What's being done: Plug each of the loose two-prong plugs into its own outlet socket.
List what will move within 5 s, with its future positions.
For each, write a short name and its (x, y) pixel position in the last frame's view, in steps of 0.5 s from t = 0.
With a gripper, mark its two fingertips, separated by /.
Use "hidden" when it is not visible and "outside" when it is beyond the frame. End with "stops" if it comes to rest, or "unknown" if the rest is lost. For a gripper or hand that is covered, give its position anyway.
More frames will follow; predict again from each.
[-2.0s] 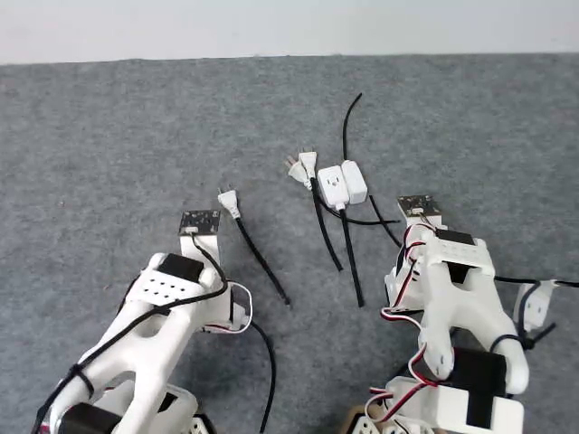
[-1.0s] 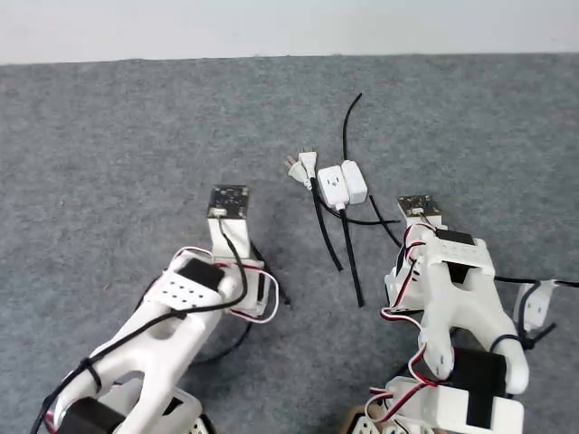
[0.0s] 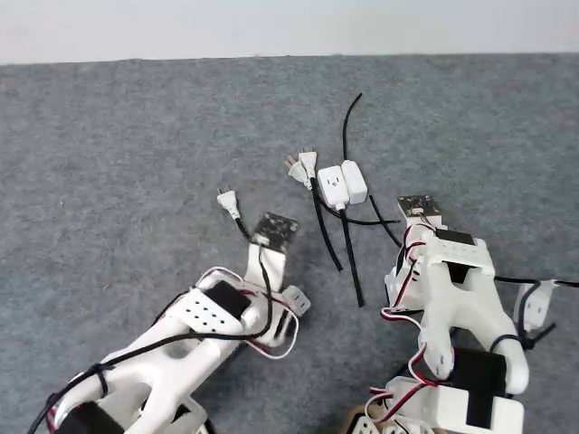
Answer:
white outlet socket with curved cord: (289, 305) (276, 304) (266, 304) (266, 304) (266, 304) (265, 304) (262, 305) (258, 306) stops
white two-prong plug with cord: (230, 203) (230, 203) (230, 203) (230, 203) (230, 203) (230, 203) (230, 203) (230, 203) (228, 204) (238, 219) (284, 255)
left gripper: (269, 305)/(289, 319) (260, 304)/(295, 323) (246, 300)/(294, 318) (210, 284)/(263, 285) (182, 287)/(232, 280) (178, 284)/(226, 276) (169, 278)/(215, 267) stops
right gripper: (416, 298)/(404, 300) (416, 298)/(404, 300) (416, 298)/(404, 300) (409, 294)/(396, 296) (356, 275)/(340, 281) (299, 275)/(280, 286) (281, 279)/(262, 292) (283, 288)/(266, 299) (284, 290)/(276, 297) (303, 258)/(295, 265) (326, 221)/(317, 227)

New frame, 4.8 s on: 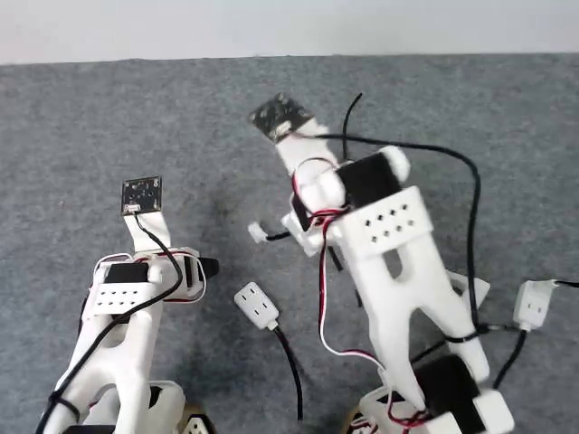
white two-prong plug with cord: (258, 232) (322, 288) (308, 286) (304, 280) (304, 280) (304, 280) (304, 281) (304, 283) (307, 284) (312, 275) (312, 275)
left gripper: (171, 278)/(217, 267) (171, 278)/(217, 267) (171, 277)/(217, 266) (172, 278)/(218, 267) (172, 278)/(218, 267) (172, 278)/(218, 267) (172, 278)/(218, 267) (172, 278)/(218, 267) (179, 280)/(225, 269) (214, 294)/(258, 283) (237, 306)/(277, 295)
right gripper: (324, 230)/(316, 236) (328, 207)/(319, 213) (285, 203)/(276, 209) (280, 180)/(259, 194) (290, 221)/(270, 234) (298, 256)/(279, 268) (300, 269)/(283, 280) (301, 273)/(286, 283) (306, 270)/(295, 279) (312, 262)/(301, 269) (312, 262)/(301, 269)

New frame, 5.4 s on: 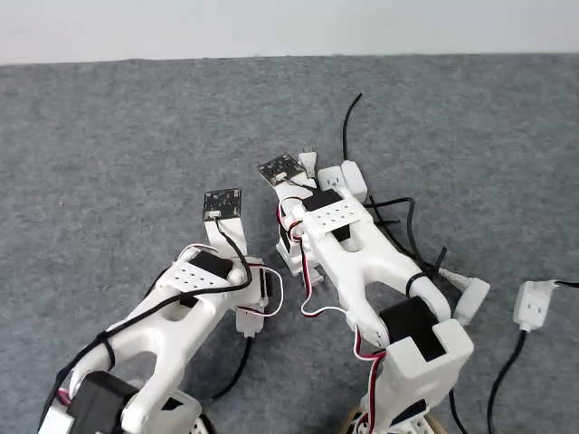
white outlet socket with curved cord: (251, 309) (229, 309) (228, 309) (227, 309) (227, 309) (229, 305) (232, 297) (232, 286) (222, 263) (218, 253) (218, 253)
white two-prong plug with cord: (312, 275) (316, 273) (316, 273) (316, 273) (316, 273) (316, 273) (316, 273) (316, 273) (316, 273) (316, 272) (313, 255)
left gripper: (238, 299)/(265, 293) (230, 286)/(251, 282) (209, 275)/(246, 275) (207, 286)/(247, 295) (214, 304)/(246, 317) (217, 303)/(245, 315) (220, 295)/(247, 303) (220, 284)/(247, 288) (209, 259)/(241, 259) (203, 254)/(237, 254) (191, 258)/(219, 261)
right gripper: (312, 262)/(301, 269) (317, 260)/(306, 267) (317, 260)/(306, 267) (317, 260)/(306, 267) (317, 260)/(306, 267) (317, 260)/(306, 267) (317, 260)/(306, 267) (317, 260)/(306, 267) (317, 260)/(306, 267) (317, 259)/(306, 266) (316, 244)/(304, 251)

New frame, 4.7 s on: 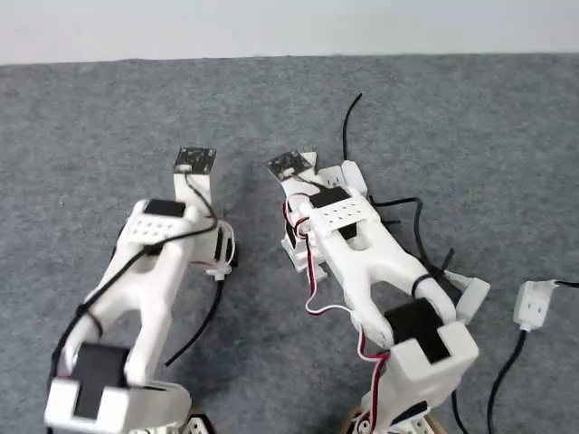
white outlet socket with curved cord: (218, 253) (218, 253) (218, 253) (218, 253) (218, 253) (218, 253) (218, 253) (218, 253) (221, 256) (220, 262) (223, 267)
white two-prong plug with cord: (316, 271) (311, 244) (283, 255) (261, 264) hidden hidden hidden hidden hidden hidden (214, 254)
left gripper: (201, 258)/(236, 259) (184, 259)/(207, 262) (187, 263)/(202, 271) (190, 268)/(200, 279) (195, 276)/(207, 288) (151, 277)/(165, 277) (138, 268)/(151, 265) (138, 267)/(152, 264) (138, 267)/(152, 264) (132, 267)/(146, 264) (120, 267)/(132, 263)
right gripper: (317, 259)/(306, 265) (315, 235)/(303, 241) (286, 246)/(275, 253) (262, 254)/(252, 263) (262, 252)/(251, 260) (242, 247)/(230, 254) (232, 246)/(220, 252) (229, 246)/(217, 252) (229, 250)/(217, 257) (222, 250)/(211, 259) (218, 248)/(208, 257)

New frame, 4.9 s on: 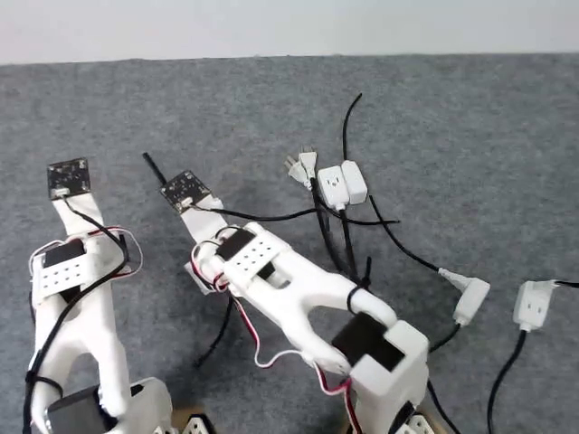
white outlet socket with curved cord: (221, 269) (234, 259) (354, 227) (495, 277) (499, 288) stops
white two-prong plug with cord: (212, 256) (225, 245) (351, 210) (503, 254) (476, 272) stops
white outlet socket with straight cord: (334, 187) (334, 187) (334, 187) (334, 187) (334, 187) (334, 187) (334, 187) (337, 186) (346, 183) (343, 187) (339, 193)
white outlet socket with curved cord: (354, 182) (354, 182) (354, 182) (354, 182) (354, 182) (354, 182) hidden (354, 182) hidden hidden (365, 182)
left gripper: (120, 267)/(133, 263) (117, 268)/(129, 264) (145, 263)/(158, 261) (154, 261)/(167, 260) (163, 262)/(176, 261) (158, 263)/(172, 262) stops
right gripper: (215, 250)/(205, 259) (228, 238)/(217, 246) (358, 207)/(345, 210) (511, 255)/(498, 250) (527, 288)/(501, 275) (463, 238)/(429, 231) (361, 204)/(327, 210) (352, 188)/(323, 193) (360, 183)/(332, 187) (355, 184)/(329, 194) (351, 187)/(326, 199)

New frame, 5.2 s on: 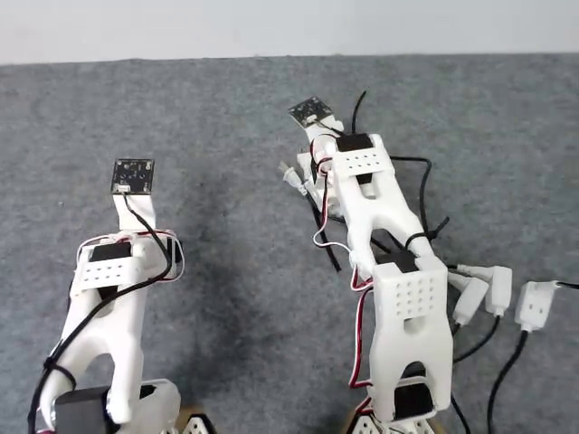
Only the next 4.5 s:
white outlet socket with straight cord: (338, 195) (342, 193) (313, 223) (291, 248) (293, 251) (291, 253) (277, 262) (262, 273) (273, 265) (300, 244)
right gripper: (350, 189)/(325, 201) (355, 187)/(328, 195) (326, 219)/(299, 227) (304, 243)/(278, 250) (305, 241)/(279, 247) (305, 241)/(278, 248) (286, 250)/(261, 261) (270, 263)/(247, 275) (282, 254)/(258, 267) (309, 232)/(284, 243)

